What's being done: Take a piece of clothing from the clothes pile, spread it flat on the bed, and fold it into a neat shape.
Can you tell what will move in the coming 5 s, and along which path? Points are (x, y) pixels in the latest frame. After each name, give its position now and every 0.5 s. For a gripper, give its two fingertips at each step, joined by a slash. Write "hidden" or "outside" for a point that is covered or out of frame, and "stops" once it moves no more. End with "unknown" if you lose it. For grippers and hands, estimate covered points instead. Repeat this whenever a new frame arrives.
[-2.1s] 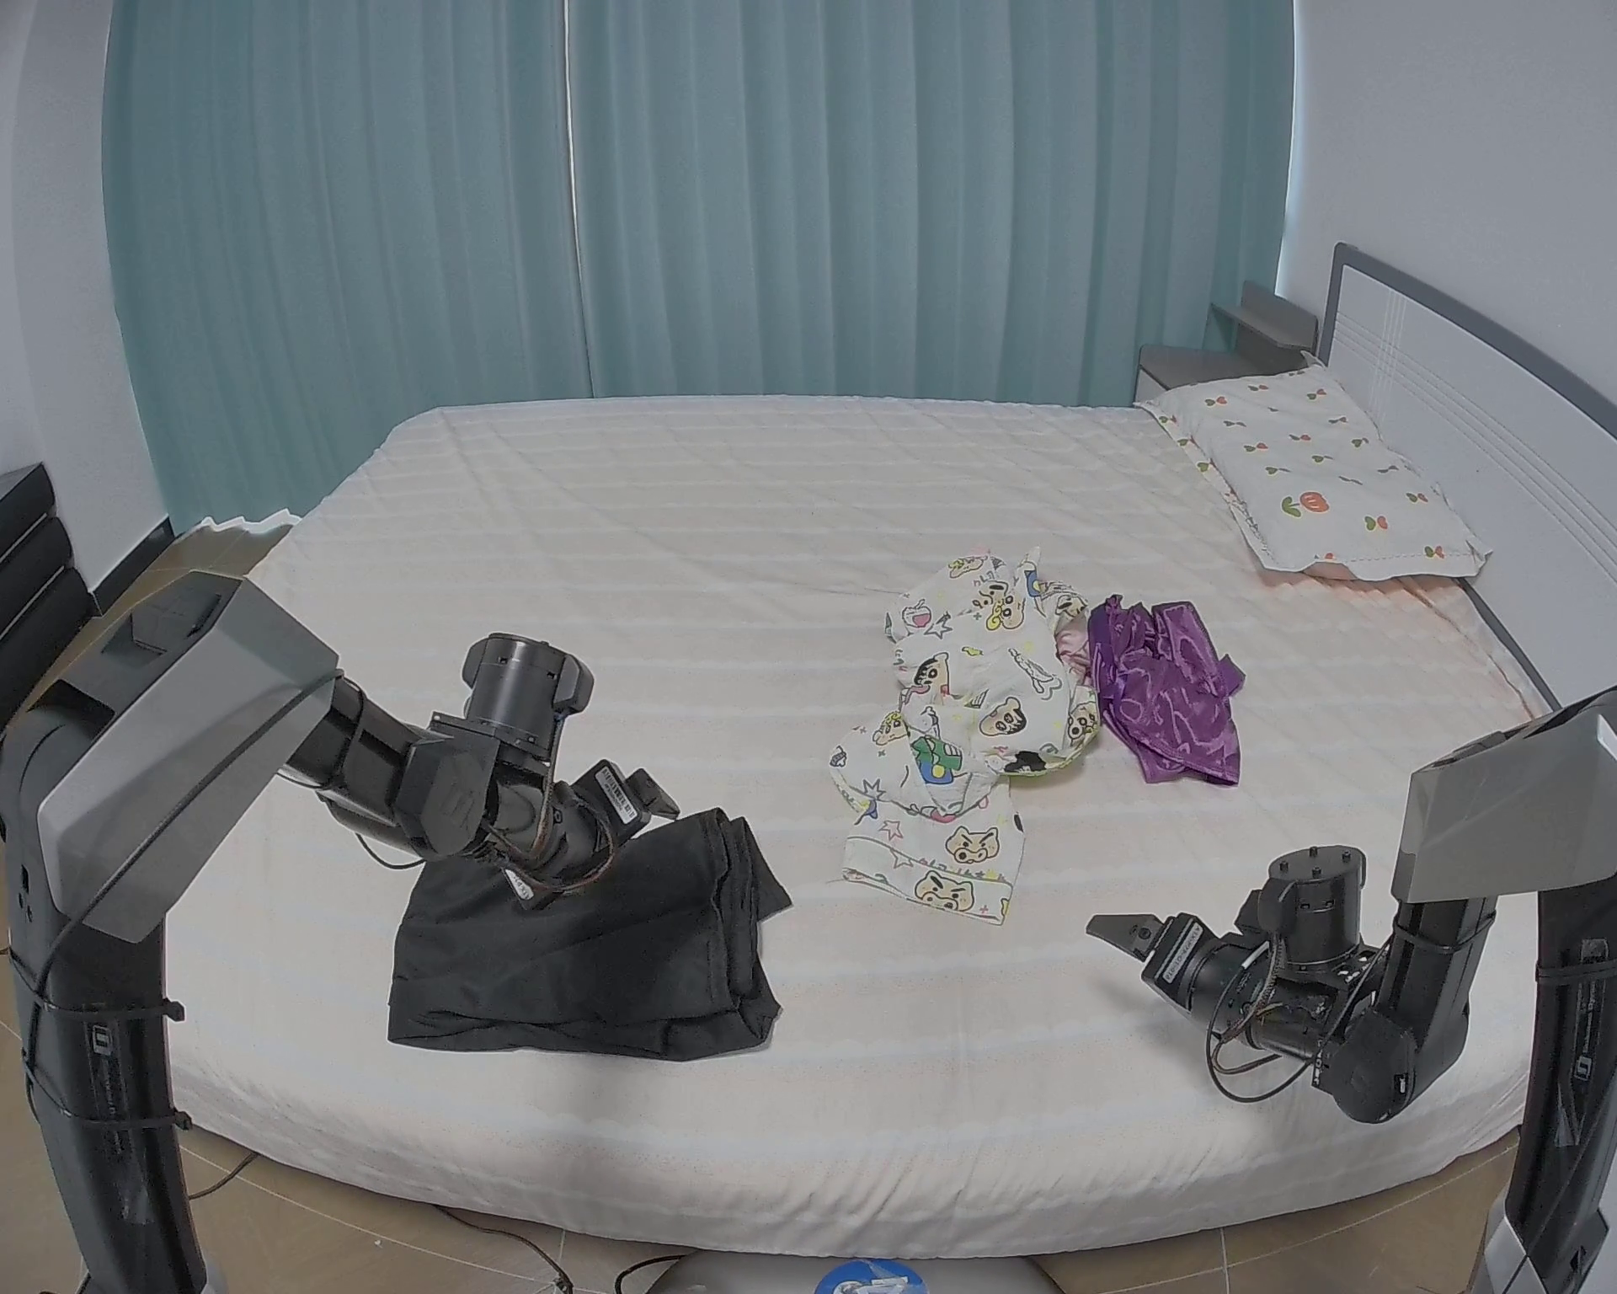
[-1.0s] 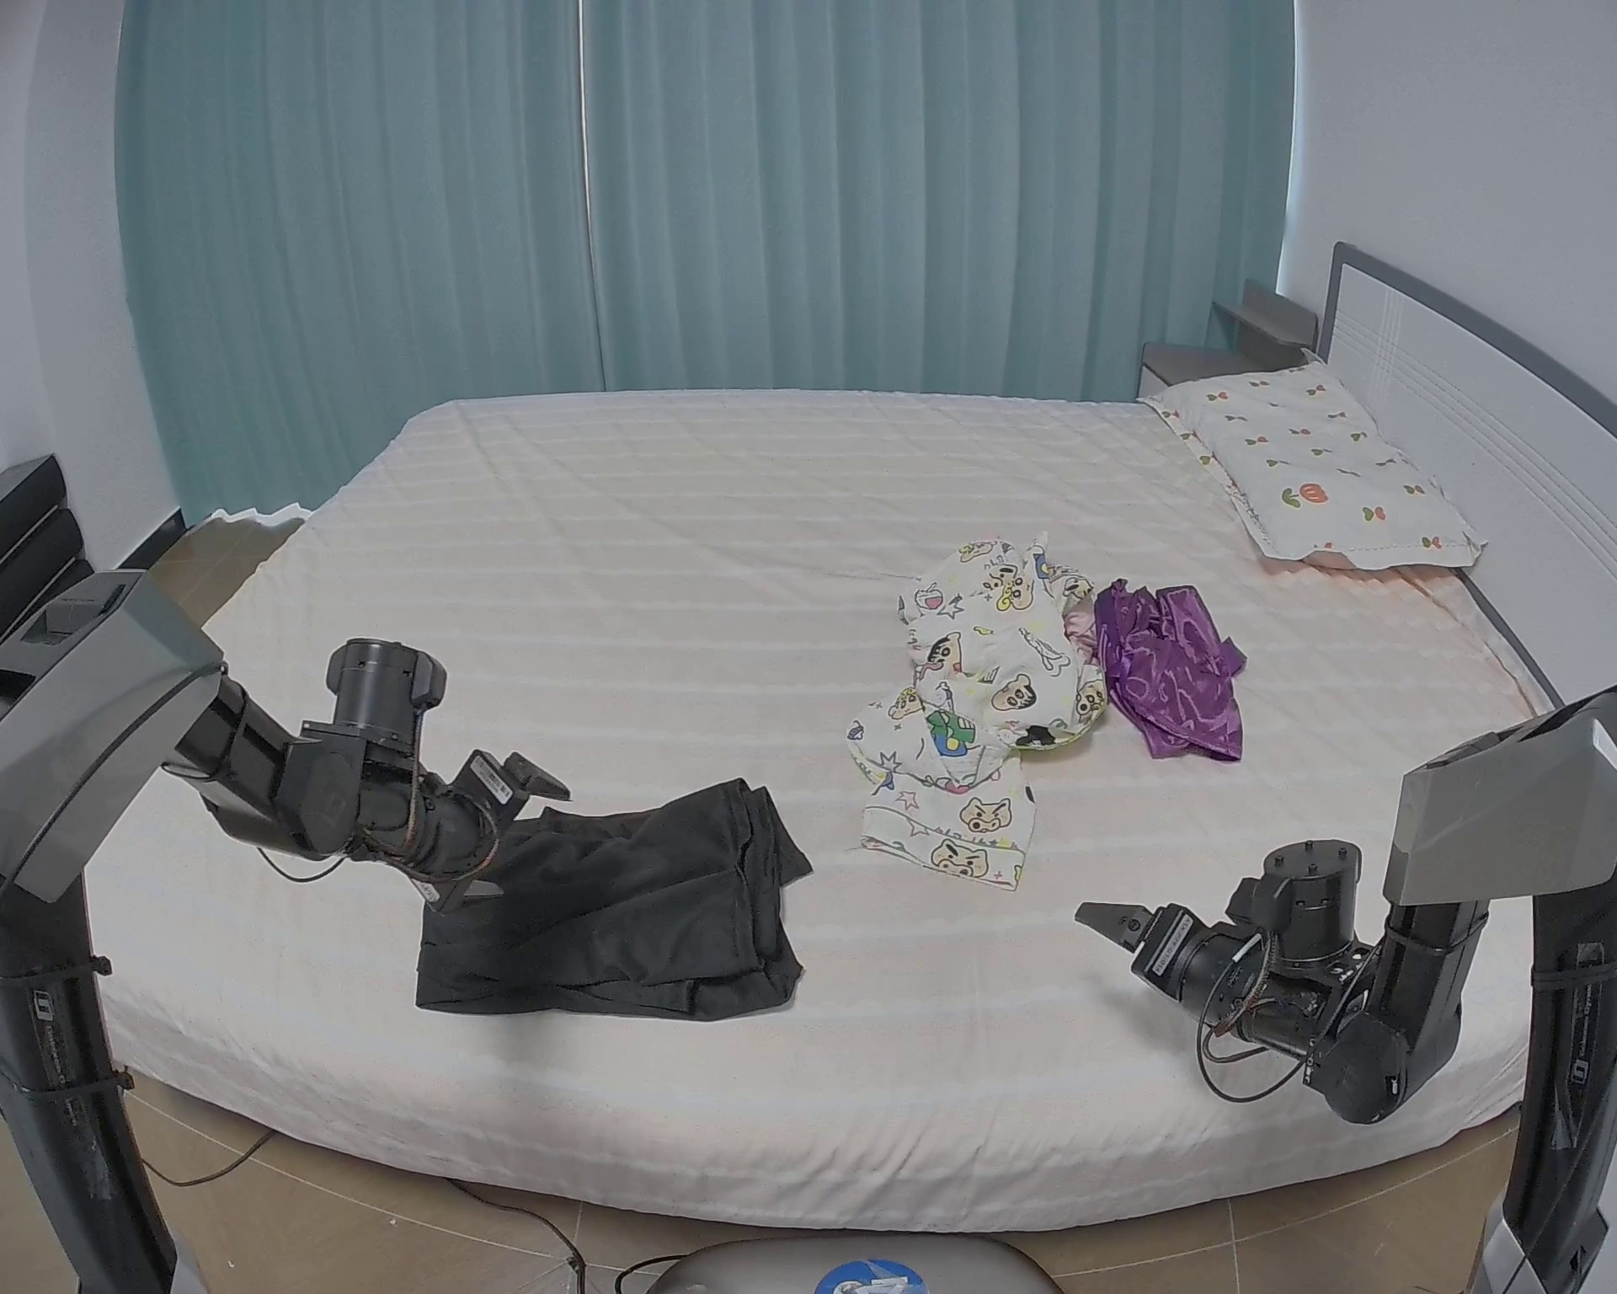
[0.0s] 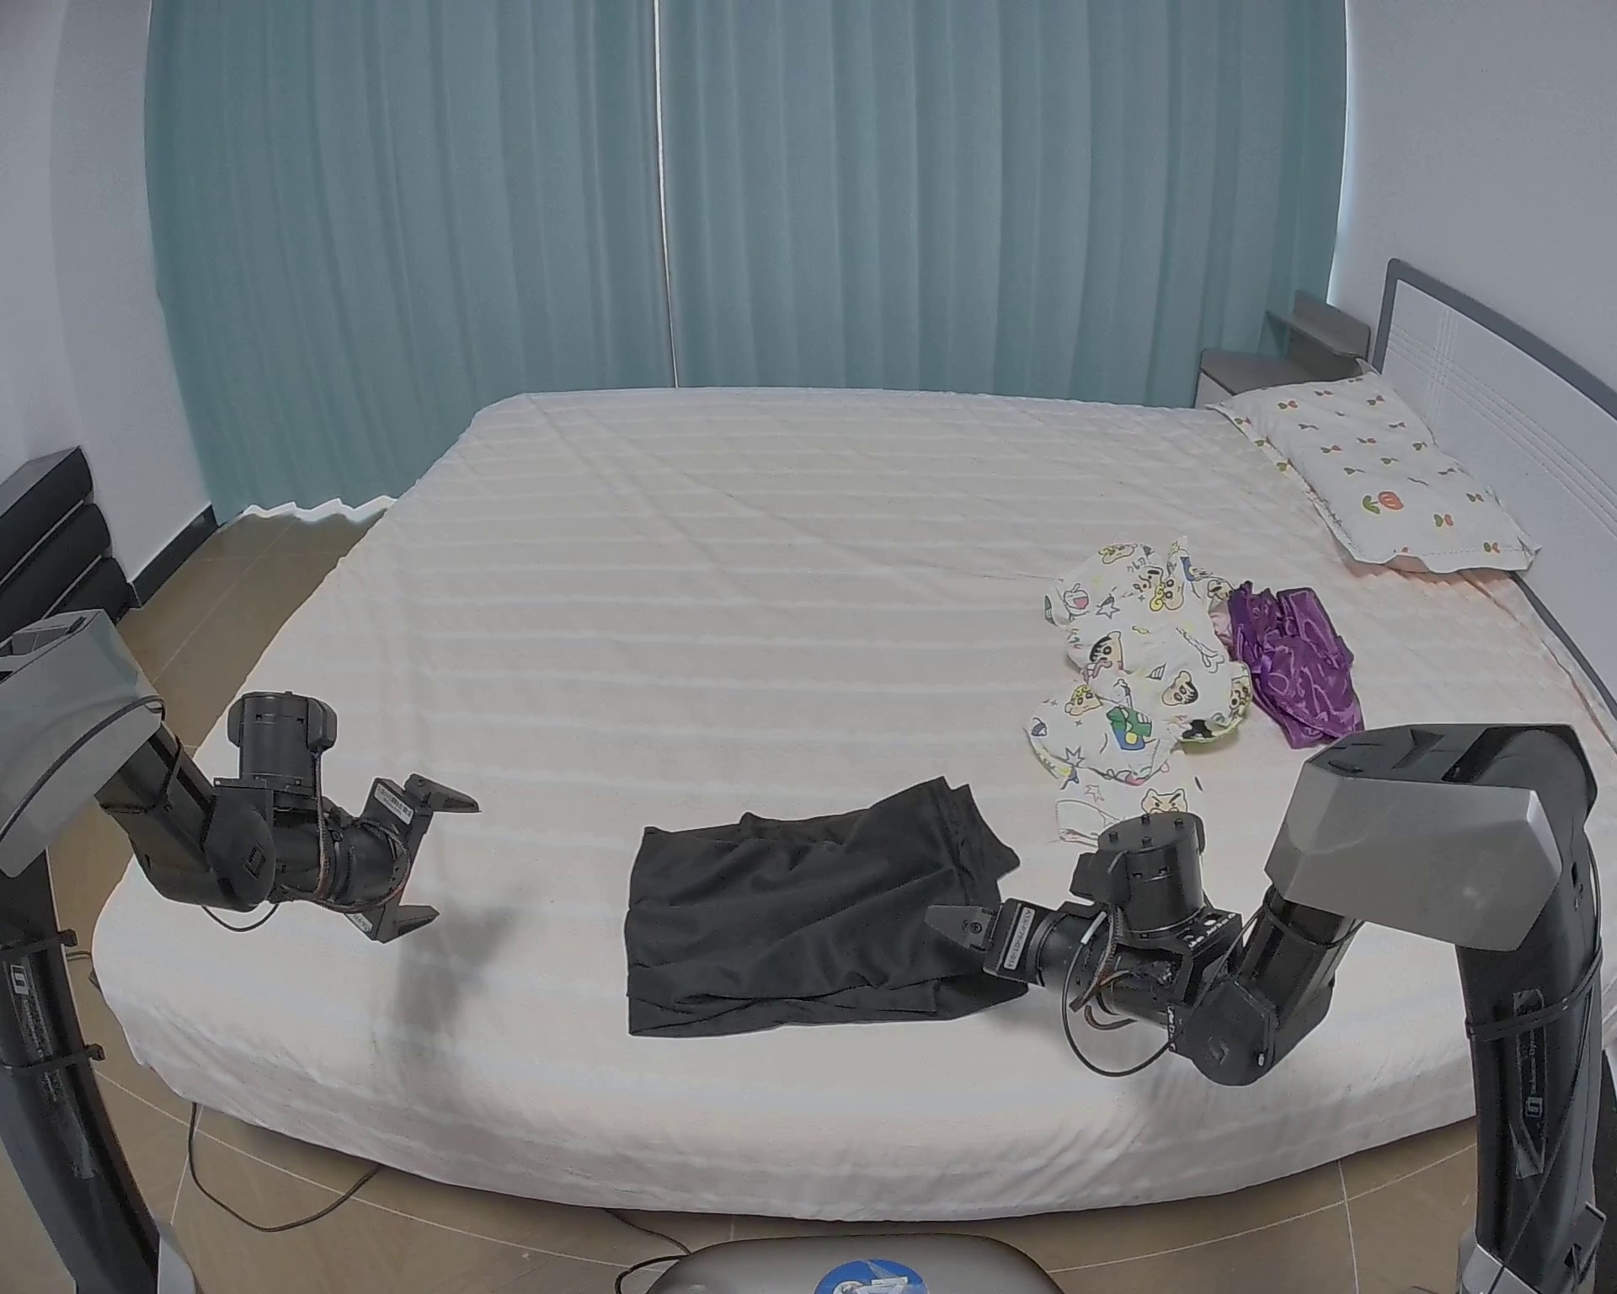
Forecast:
black garment: (824, 915) (862, 922) (900, 930) (900, 931) (905, 933) (905, 935) (913, 975) (915, 987) stops
robot's right gripper: (934, 901)/(1023, 927) (980, 904)/(1073, 926) (1007, 912)/(1096, 935) (1064, 944)/(1069, 945) (1099, 957)/(1104, 958) (1066, 969)/(1147, 980) (1040, 842)/(1126, 874) (1013, 846)/(1096, 879) (1040, 845)/(1052, 850) (1072, 830)/(1076, 832) (1097, 832)/(1101, 834)

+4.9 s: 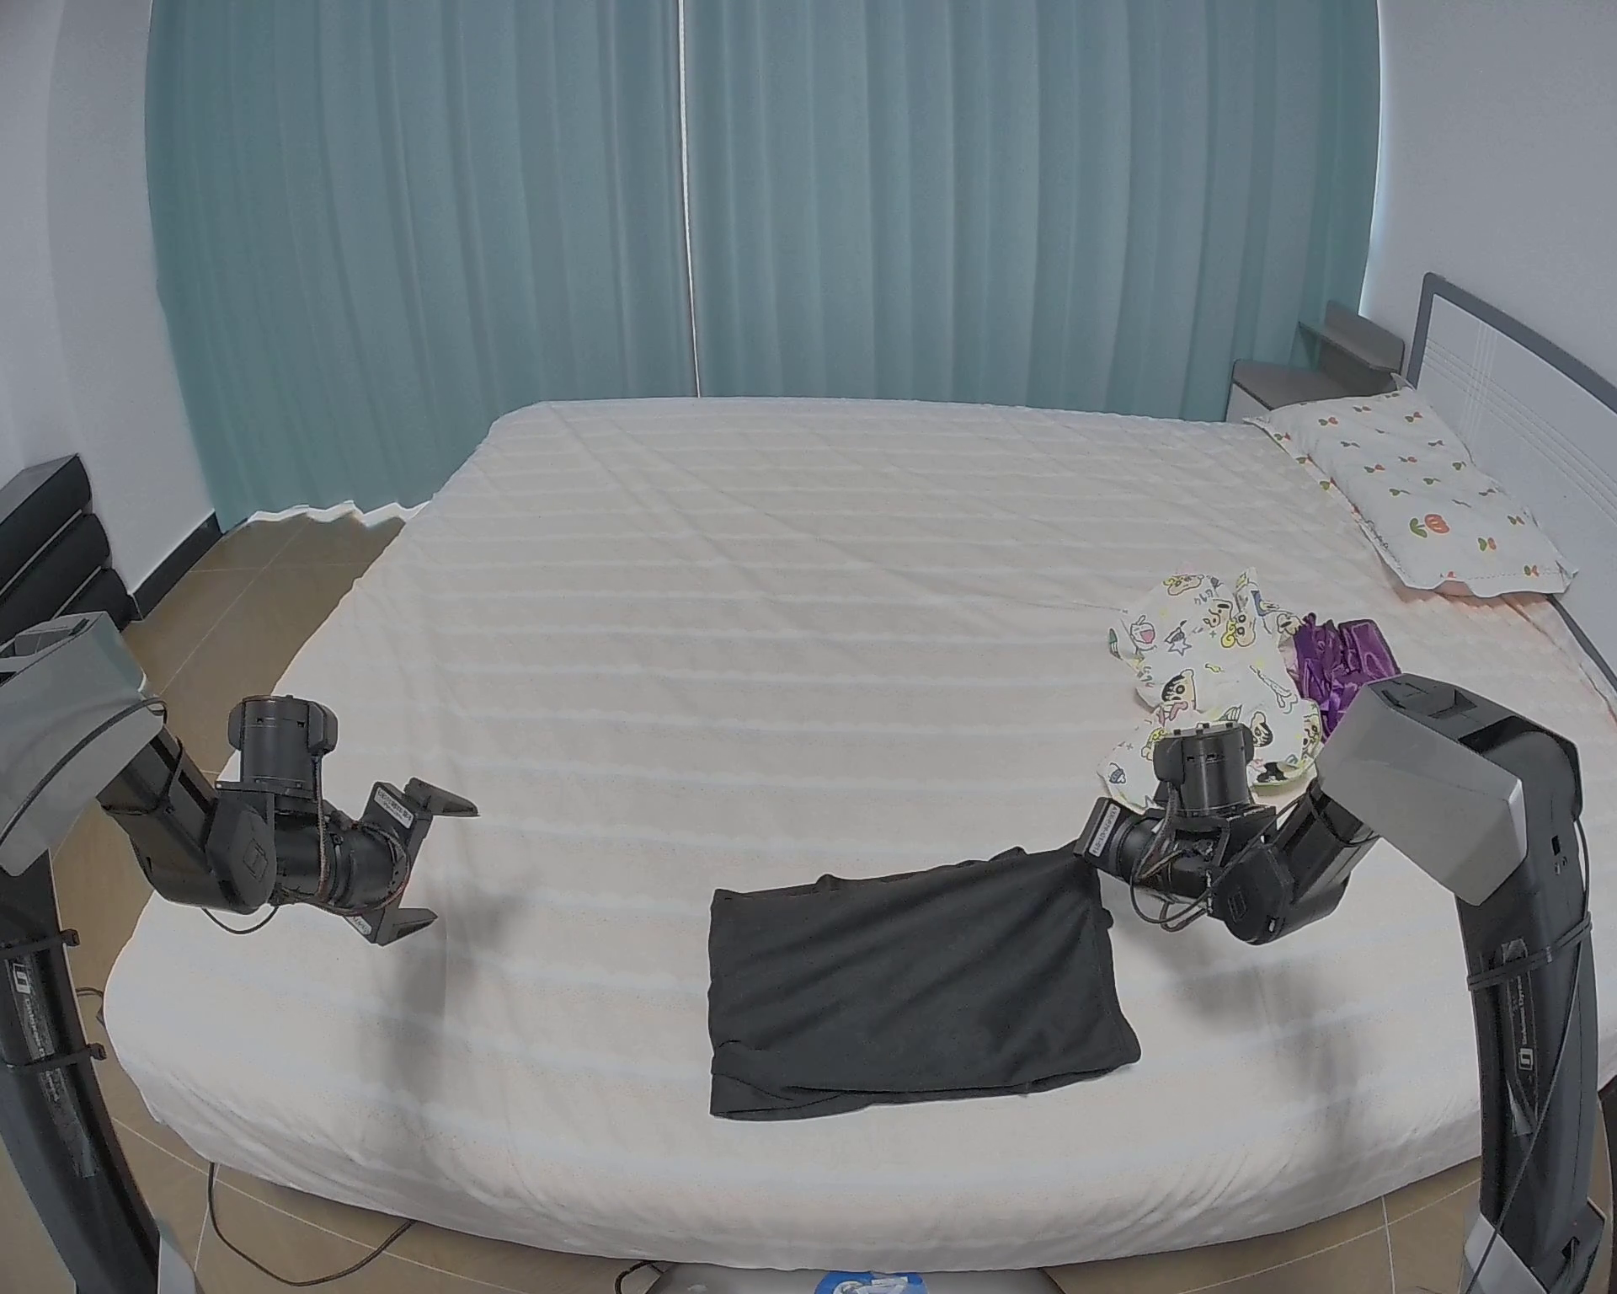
robot's right gripper: (1094, 831)/(1098, 833) (1063, 824)/(1129, 862) (1080, 936)/(1159, 963) (1065, 1011)/(1150, 1026) (1116, 1038)/(1121, 1038) (1138, 1053)/(1142, 1053) (1102, 1037)/(1180, 1040) (1055, 969)/(1139, 977) (1010, 972)/(1086, 978) (1014, 966)/(1052, 970) (1035, 966)/(1042, 968)

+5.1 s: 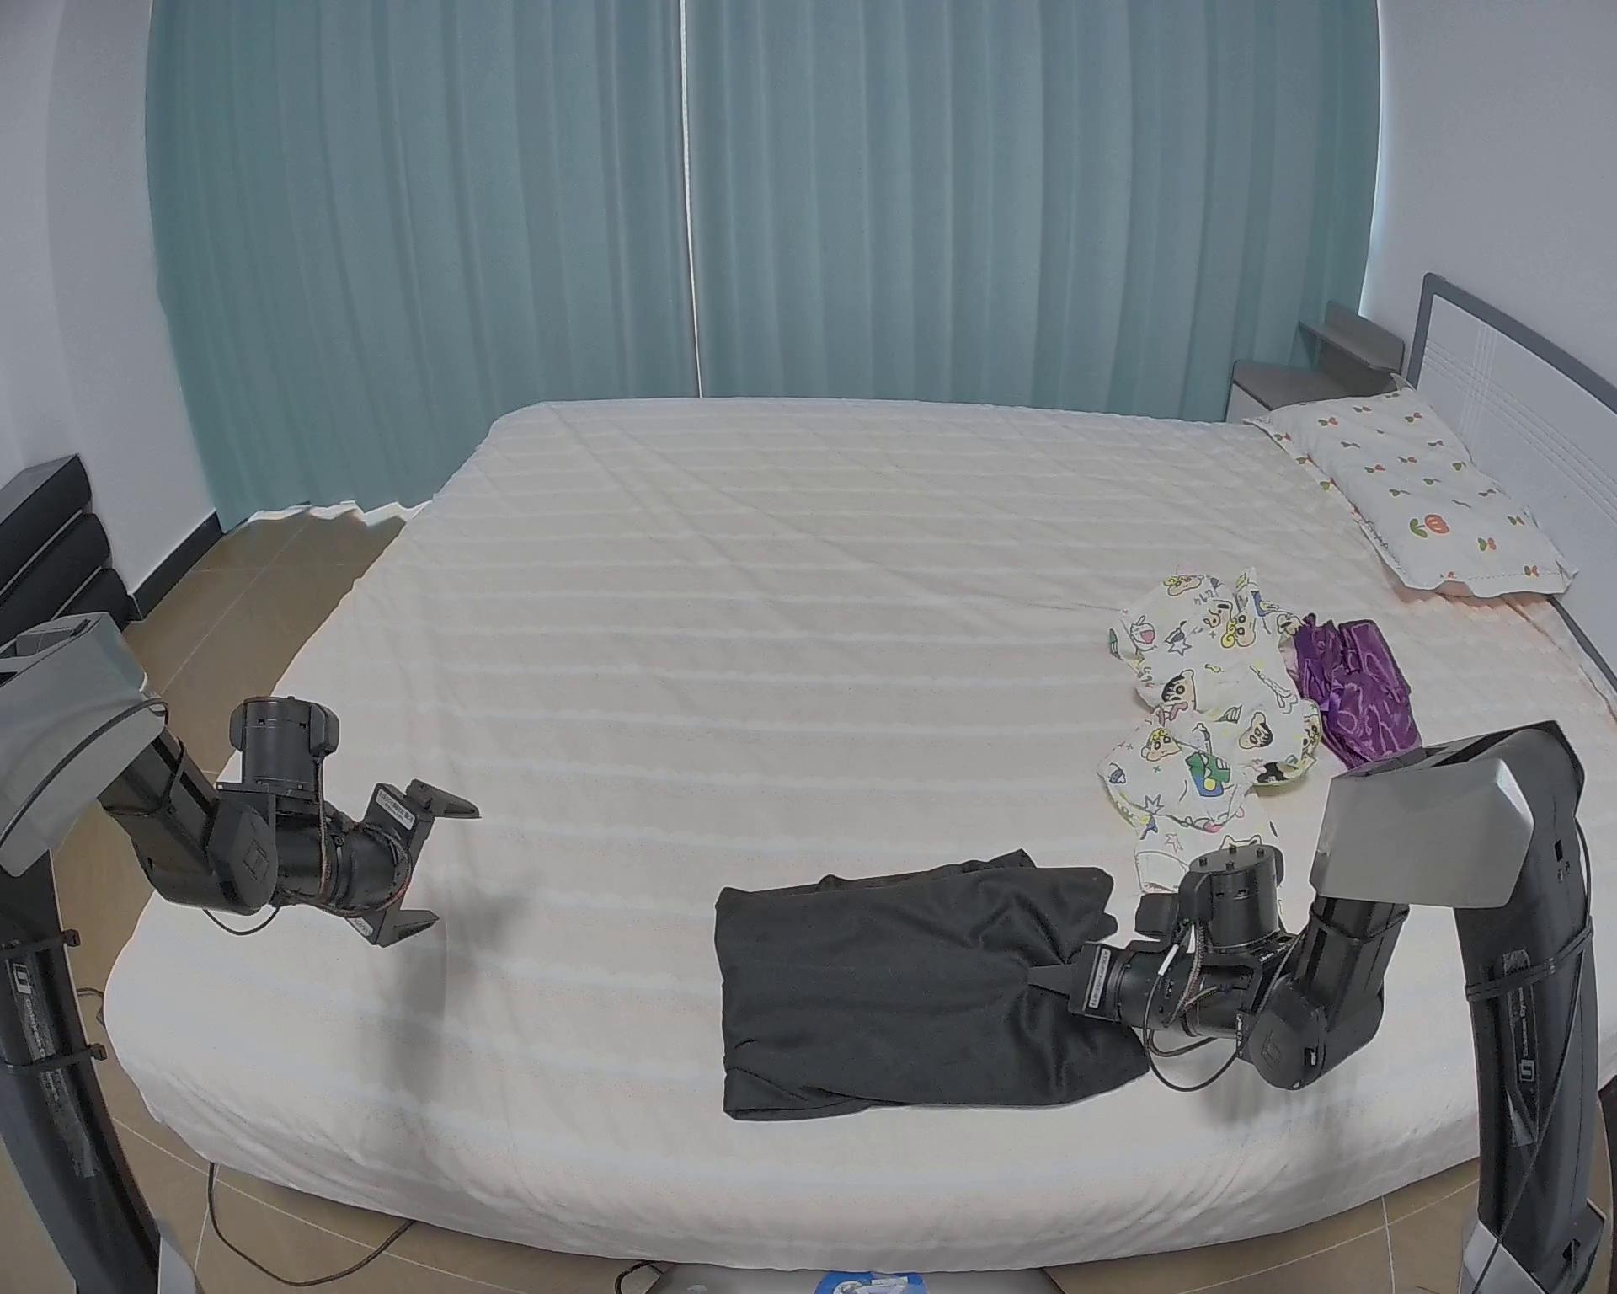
black garment: (930, 988) (926, 954) (925, 949) (924, 951) (920, 951) (916, 952) (907, 959) (894, 969) stops
robot's left gripper: (435, 913)/(475, 812) (435, 913)/(475, 813) (435, 913)/(475, 813) (435, 913)/(475, 813) (436, 913)/(475, 813) (435, 912)/(475, 812) (435, 912)/(474, 811) (435, 911)/(475, 811) (435, 912)/(474, 811) (435, 912)/(474, 812) (498, 918)/(550, 822)
robot's right gripper: (1036, 966)/(1043, 968) (1035, 939)/(1042, 942) (1047, 928)/(1054, 931) (1053, 925)/(1060, 928) (1053, 926)/(1061, 928) (1053, 921)/(1060, 924) (1029, 901)/(1095, 929) (1007, 877)/(1070, 919) (1032, 883)/(1036, 885) (1010, 854)/(1067, 895) (1028, 885)/(1037, 891)

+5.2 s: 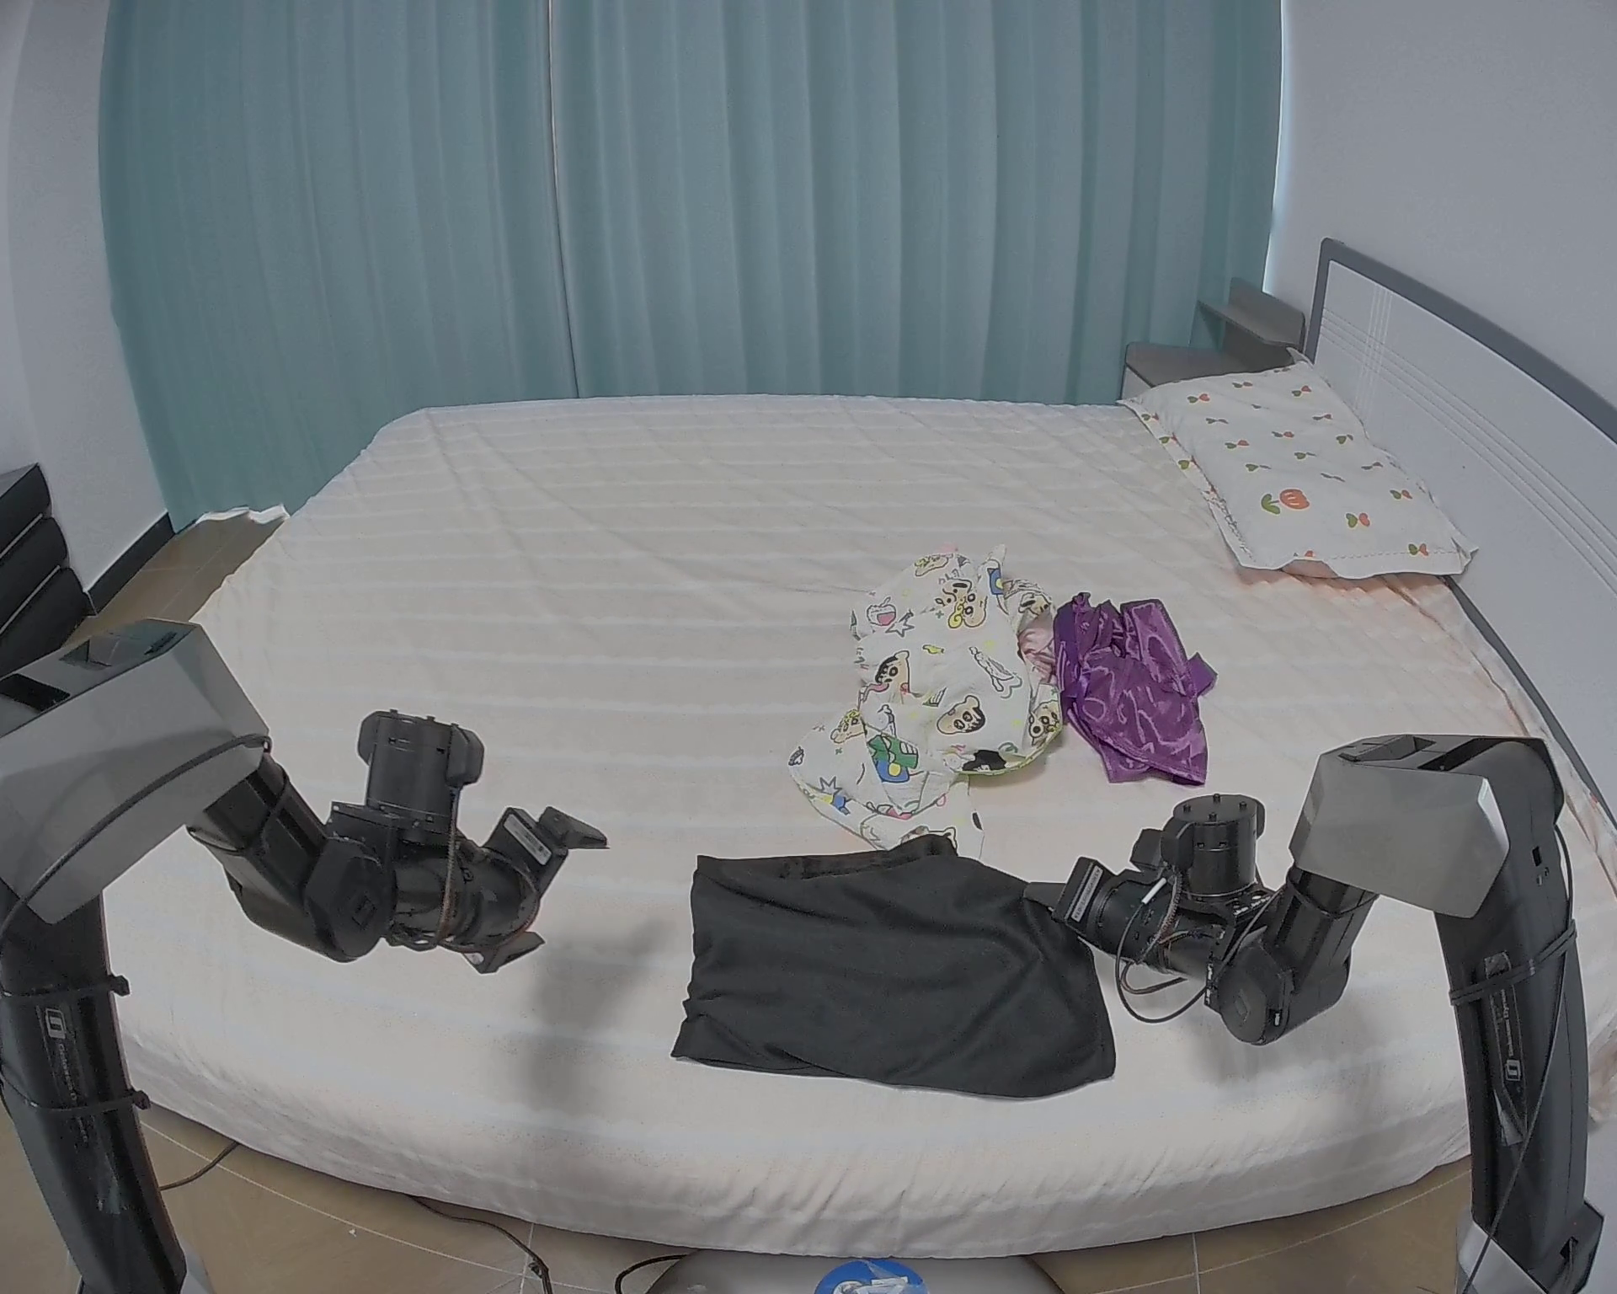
black garment: (892, 970) (899, 962) (901, 962) (899, 965) (894, 967) (891, 973) (890, 984) (888, 996) stops
robot's left gripper: (548, 939)/(611, 845) (582, 989)/(667, 917) (625, 1042)/(734, 1018) (664, 1029)/(754, 1028) (705, 1064)/(711, 1064) (689, 1074)/(695, 1074) (684, 1078)/(690, 1078) (659, 1113)/(665, 1113) (603, 1110)/(716, 1100) (640, 941)/(740, 898) (638, 947)/(735, 906)
robot's right gripper: (1034, 875)/(1037, 878) (1058, 847)/(1062, 849) (1025, 838)/(1086, 881) (1048, 849)/(1109, 893) (1068, 902)/(1128, 940) (1049, 994)/(1119, 1005) (1080, 1039)/(1084, 1039) (1096, 1058)/(1101, 1057) (1058, 1006)/(1133, 1001) (1030, 895)/(1102, 914) (990, 866)/(1050, 890)

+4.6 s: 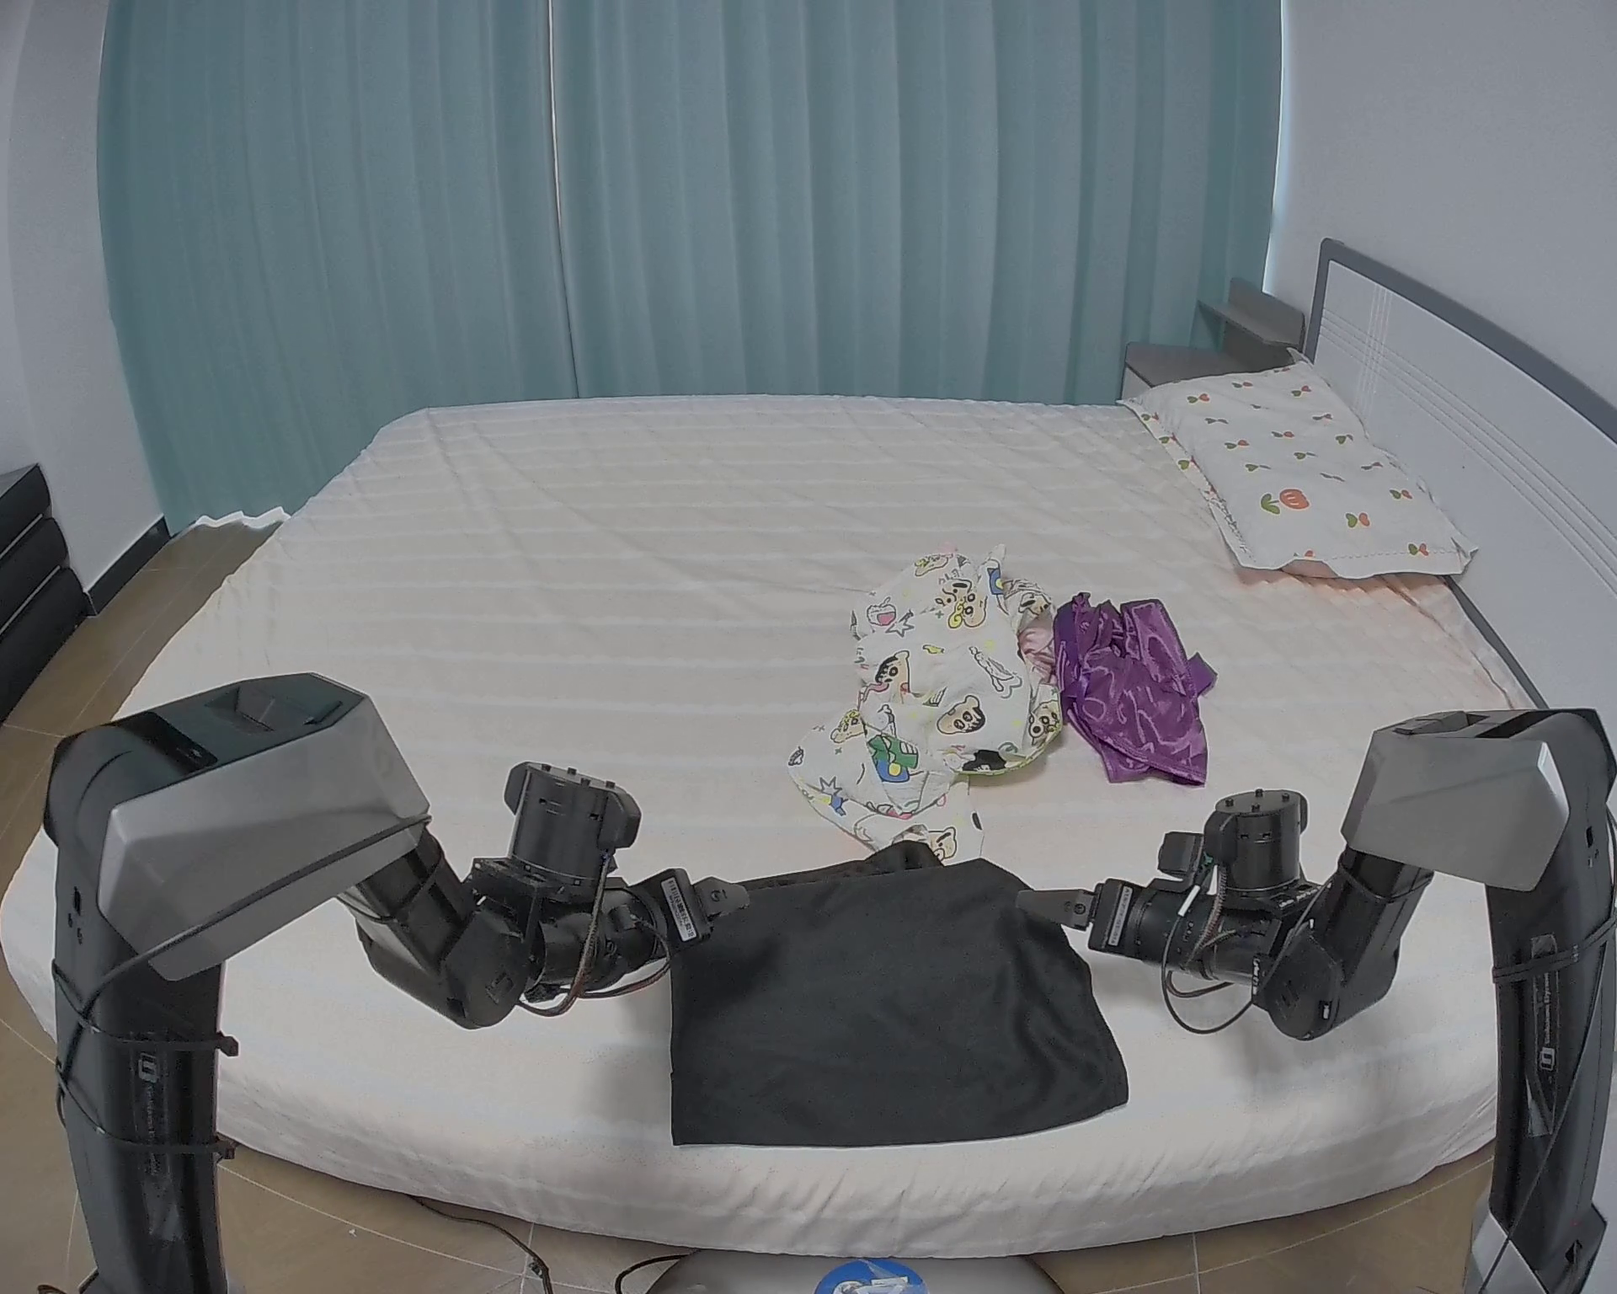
robot's left gripper: (641, 938)/(740, 895) (638, 951)/(735, 910) (634, 952)/(730, 910) (644, 930)/(738, 885) (640, 929)/(730, 878) (542, 868)/(632, 795) (333, 814)/(415, 730) (125, 926)/(192, 907) outside/(69, 994) (12, 1046)/(120, 1074) (36, 1051)/(154, 1108)
robot's right gripper: (1019, 888)/(1091, 908) (1000, 867)/(1033, 881) (1025, 842)/(1028, 843) (1001, 835)/(1061, 865) (1017, 821)/(1089, 856) (1137, 748)/(1207, 792) (1308, 758)/(1380, 776) (1447, 962)/(1513, 943) (1525, 1010)/(1599, 947) (1484, 1133)/(1578, 1044) (1506, 1113)/(1603, 1026)

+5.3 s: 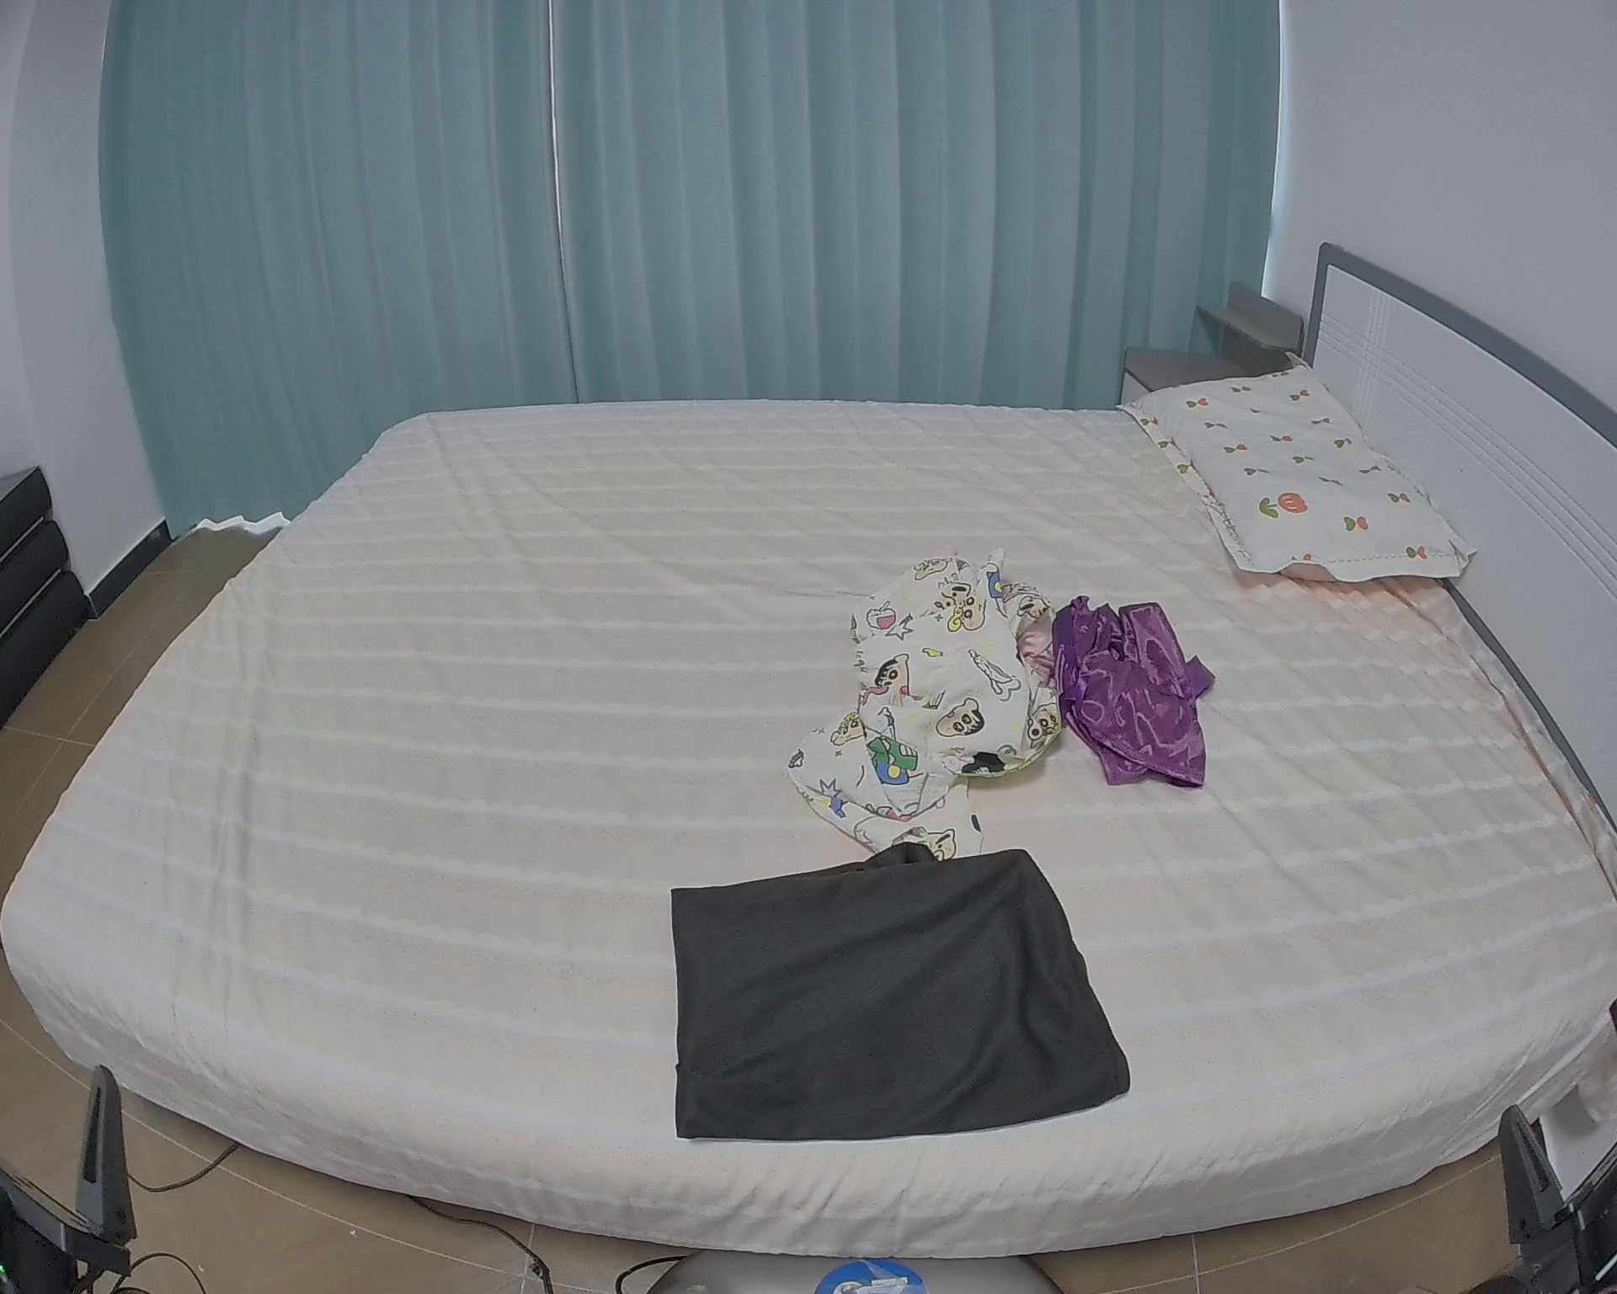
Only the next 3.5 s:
robot's left gripper: outside/(96, 1064) (36, 1057)/(152, 1108) (23, 1062)/(125, 1089) (58, 1067)/(173, 1124) (80, 1079)/(196, 1143) stops

